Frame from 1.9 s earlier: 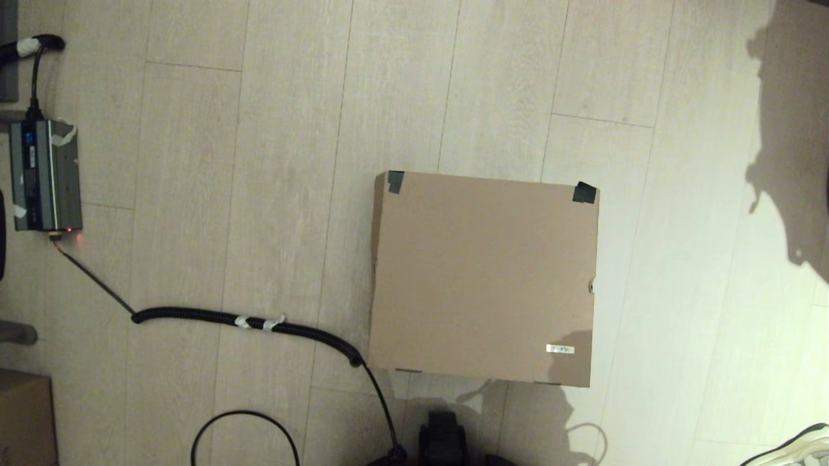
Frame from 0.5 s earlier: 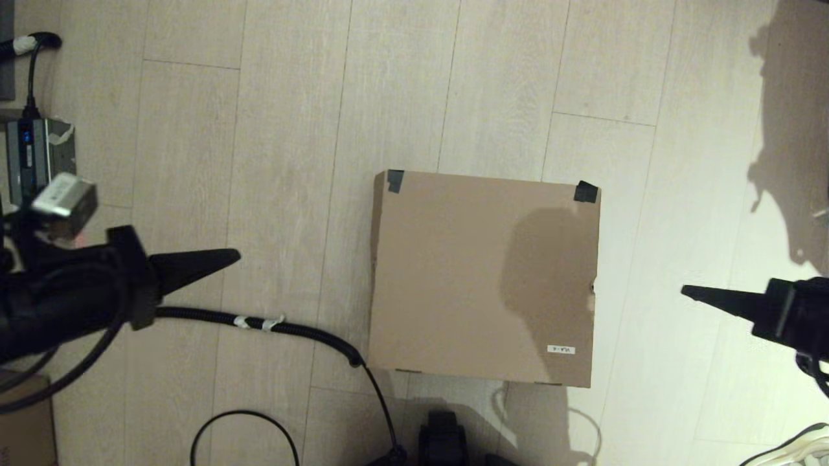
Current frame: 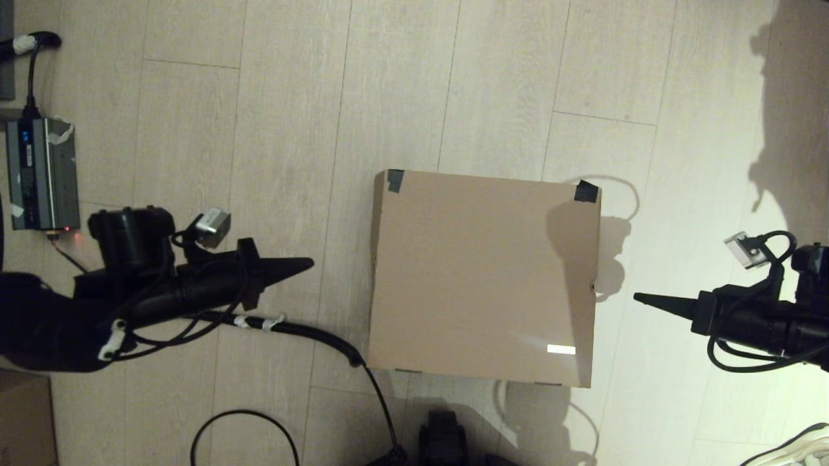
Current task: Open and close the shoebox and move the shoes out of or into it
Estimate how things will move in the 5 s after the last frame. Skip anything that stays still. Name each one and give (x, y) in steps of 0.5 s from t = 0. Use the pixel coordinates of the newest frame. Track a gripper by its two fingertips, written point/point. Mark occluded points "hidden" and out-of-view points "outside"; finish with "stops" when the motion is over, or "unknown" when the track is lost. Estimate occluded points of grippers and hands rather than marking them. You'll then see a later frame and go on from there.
brown cardboard shoebox: (484, 278) (484, 278) (484, 278) (484, 278) (484, 278) (486, 283) (495, 289) (505, 286) (506, 279) (505, 274) (503, 271)
robot's left gripper: (300, 271)/(301, 270) (335, 289)/(336, 288) (346, 287)/(347, 286) (358, 288)/(359, 287) (360, 284)/(361, 283) (347, 279)/(347, 278) (341, 278)/(341, 277) (339, 266)/(340, 264) (335, 266)/(336, 264) (288, 313)/(288, 311) (303, 371)/(304, 369)
robot's right gripper: (637, 298)/(638, 299) (623, 323)/(623, 323) (589, 340)/(590, 340) (576, 337)/(576, 337) (574, 329)/(575, 329) (581, 314)/(582, 315) (591, 300)/(592, 300) (603, 267)/(604, 268) (609, 244)/(609, 244) (608, 231)/(608, 232) (603, 227)/(603, 227)

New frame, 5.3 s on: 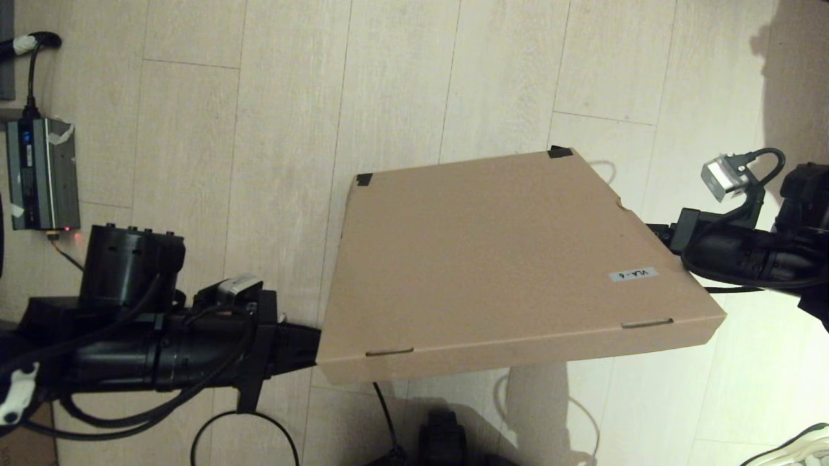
brown cardboard shoebox: (501, 271) (502, 270) (499, 267) (504, 258) (505, 256) (506, 230) (487, 162) (481, 166) (475, 170) stops
robot's left gripper: (331, 355)/(332, 353) (337, 347)/(338, 345) (340, 316)/(340, 314) (347, 272)/(347, 270) (357, 255)/(357, 253) (351, 193)/(351, 191) (350, 152)/(350, 149) (345, 249)/(346, 248) (345, 277)/(347, 277) (358, 267)/(360, 267) (369, 255)/(370, 255)
robot's right gripper: (602, 227)/(602, 228) (601, 225)/(602, 225) (601, 231)/(602, 232) (614, 231)/(614, 232) (670, 205)/(671, 206) (682, 235)/(682, 236) (678, 263)/(678, 264) (636, 263)/(637, 263) (590, 264)/(592, 264) (591, 274)/(593, 274) (599, 286)/(600, 286)

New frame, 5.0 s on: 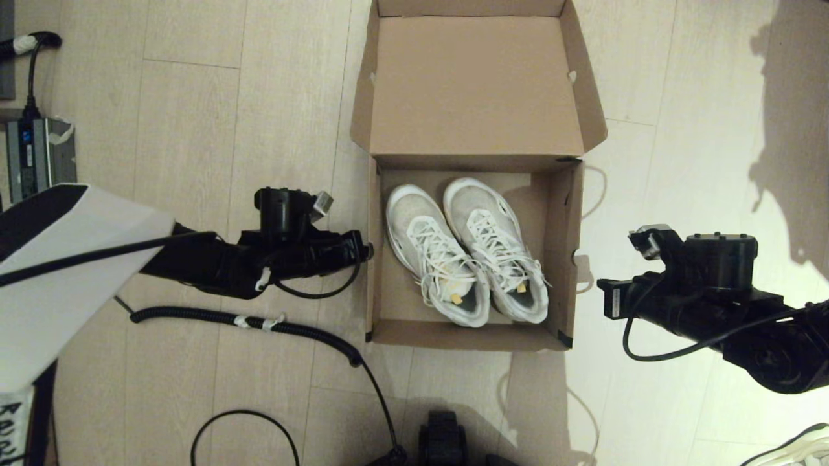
brown cardboard shoebox: (475, 170) (499, 168) (513, 167) stops
white left-foot sneaker: (438, 255) (458, 254) (471, 254) (471, 254) (471, 254) (471, 254) (471, 254) (472, 249) (533, 217) (609, 177) (684, 137)
white right-foot sneaker: (496, 250) (518, 248) (532, 247) (532, 247) (532, 247) (532, 247) (530, 246) (534, 239) (606, 209) (696, 174) (785, 140)
robot's left gripper: (369, 255)/(370, 255) (390, 249)/(392, 249) (385, 254)/(386, 253) (350, 249)/(352, 249) (332, 243)/(334, 242) (324, 246)/(326, 245) (309, 247)/(311, 246) (299, 240)/(301, 239) (285, 233)/(286, 232) (270, 255)/(272, 254) (259, 259)/(260, 258)
robot's right gripper: (599, 286)/(600, 286) (615, 271)/(617, 270) (615, 256)/(616, 256) (554, 290)/(581, 280) (521, 298)/(563, 280) (505, 302)/(552, 284) (505, 295)/(527, 288) (519, 284)/(531, 279) (553, 280)/(566, 275) (643, 217)/(658, 214) (764, 177)/(782, 177)

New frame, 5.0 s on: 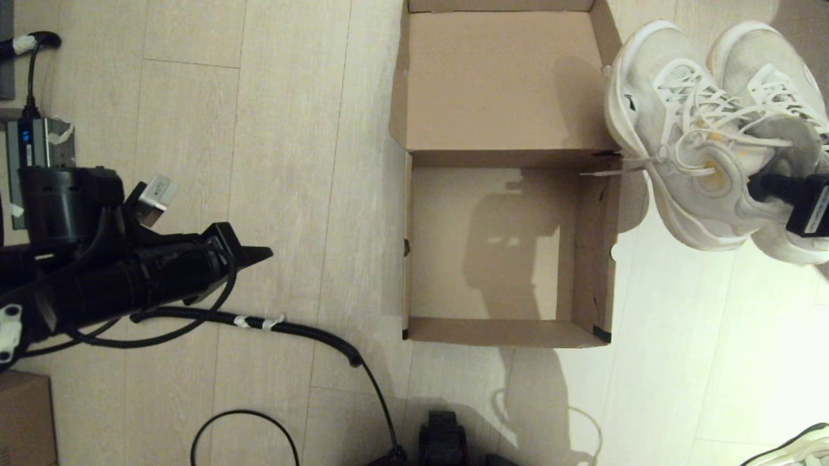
white left-foot sneaker: (684, 137) (708, 131) (690, 149) (674, 159) stops
white right-foot sneaker: (785, 140) (792, 136) (753, 164) (726, 183) stops
robot's left gripper: (259, 259)/(260, 258) (271, 256)/(272, 255) (277, 266)/(279, 265) (276, 267)/(278, 266) (273, 287)/(275, 286) (302, 314)/(303, 313) (332, 295)/(334, 295) (322, 273)/(323, 273) (320, 268)/(322, 268) (325, 268)/(327, 268) (320, 260)/(322, 260)
robot's right gripper: (764, 177)/(782, 177) (796, 154)/(813, 155) (746, 182)/(762, 183) (714, 199)/(761, 202) (728, 210)/(782, 212) (725, 234)/(727, 234) (681, 247)/(683, 247) (634, 275)/(636, 275) (609, 280)/(611, 280) (599, 288)/(601, 288) (598, 303)/(599, 303)

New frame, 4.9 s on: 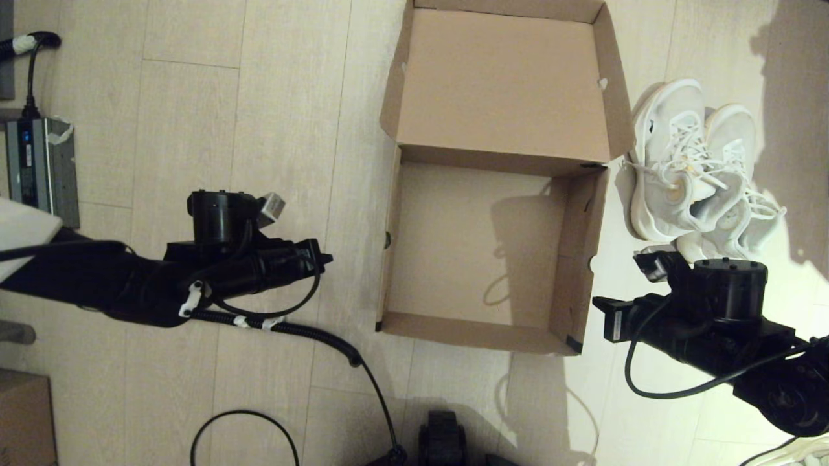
robot's left gripper: (322, 262)/(323, 262) (313, 227)/(315, 227) (315, 137)/(316, 136) (336, 115)/(337, 114) (342, 111)/(342, 109) (341, 112)/(341, 110) (330, 111)/(330, 110) (328, 109)/(328, 108) (335, 112)/(335, 111) (356, 138)/(357, 137) (360, 141)/(360, 140)
robot's right gripper: (595, 303)/(597, 303) (615, 279)/(617, 279) (641, 194)/(643, 194) (636, 156)/(636, 157) (621, 142)/(621, 143) (636, 114)/(636, 115) (636, 102)/(636, 103) (602, 118)/(603, 119) (598, 119)/(599, 120) (598, 111)/(598, 112) (585, 123)/(585, 125)

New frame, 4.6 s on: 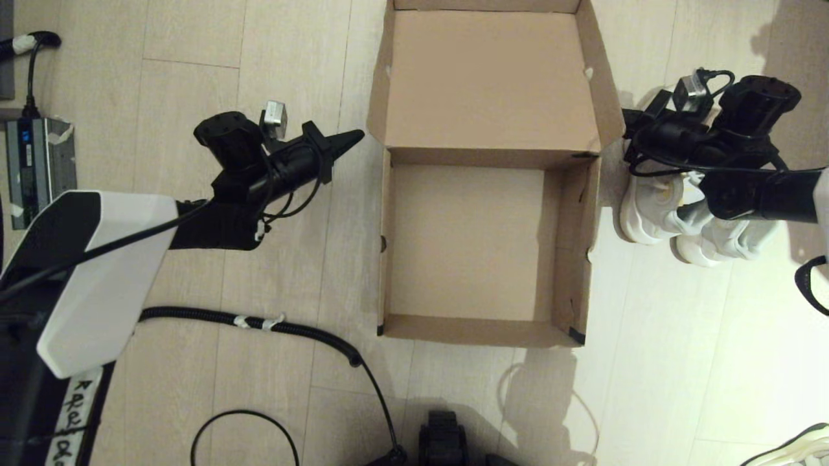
brown cardboard shoebox: (490, 166) (490, 165) (489, 159) (488, 153) (483, 170) (479, 198) (479, 208) stops
robot's left gripper: (357, 140)/(357, 139) (361, 141)/(361, 140) (377, 138)/(377, 137) (385, 134)/(385, 133) (387, 149)/(388, 148) (384, 184)/(384, 183) (353, 165)/(353, 164) (351, 146)/(352, 145) stops
robot's right gripper: (597, 112)/(597, 113) (583, 125)/(583, 127) (588, 110)/(587, 112) (583, 108)/(582, 110) (575, 136)/(574, 138) (570, 190)/(570, 192) (587, 199)/(587, 200) (586, 207)/(586, 208) (592, 185)/(593, 186) (597, 175)/(598, 176) (610, 173)/(611, 173)

